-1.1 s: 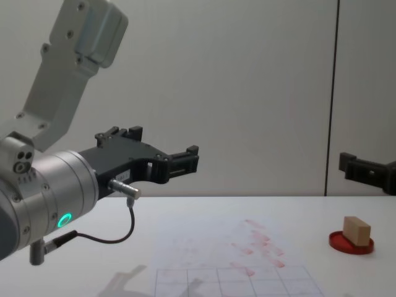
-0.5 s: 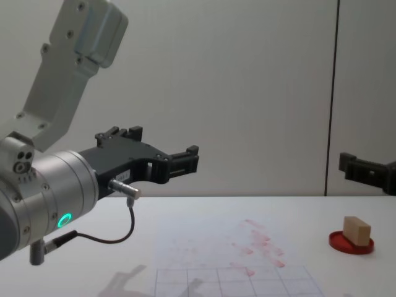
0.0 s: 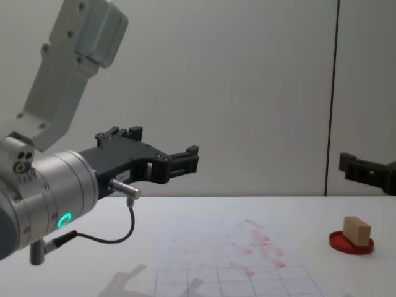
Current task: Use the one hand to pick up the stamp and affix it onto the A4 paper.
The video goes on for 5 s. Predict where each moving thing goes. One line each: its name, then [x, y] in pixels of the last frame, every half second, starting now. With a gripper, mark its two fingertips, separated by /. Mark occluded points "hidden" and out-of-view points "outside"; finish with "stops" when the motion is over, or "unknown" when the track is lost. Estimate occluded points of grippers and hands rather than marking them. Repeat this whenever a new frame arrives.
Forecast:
wooden stamp: [356, 232] [356, 232] [356, 232] [356, 232] [356, 232] [358, 232] [360, 231] [341, 223] [318, 212] [294, 201] [283, 224]
robot's right gripper: [340, 162]/[395, 152] [342, 163]/outside [350, 174]/outside [349, 195]/outside [337, 216]/[386, 209] [334, 223]/[368, 218] [346, 226]/[358, 225] [345, 213]/[356, 211] [307, 175]/[318, 172] [281, 191]/[292, 188] [273, 224]/[283, 220]

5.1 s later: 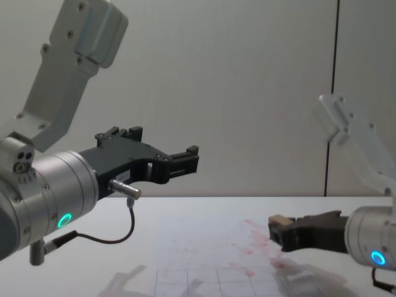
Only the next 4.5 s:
wooden stamp: [282, 231] [273, 254] [278, 259] [290, 220] [302, 182] [317, 157] [346, 181] [374, 206] [368, 220] [364, 230]
white paper with grid and red marks: [229, 259] [228, 260] [233, 263] [235, 259] [238, 256] [240, 253] stops
robot's right gripper: [271, 229]/[281, 225] [263, 255]/[273, 251] [270, 268]/[280, 264] [276, 266]/[286, 262] [278, 210]/[288, 206] [312, 148]/[323, 146] [358, 173]/[369, 171] [361, 208]/[372, 206] [344, 229]/[361, 225] [330, 215]/[367, 205]

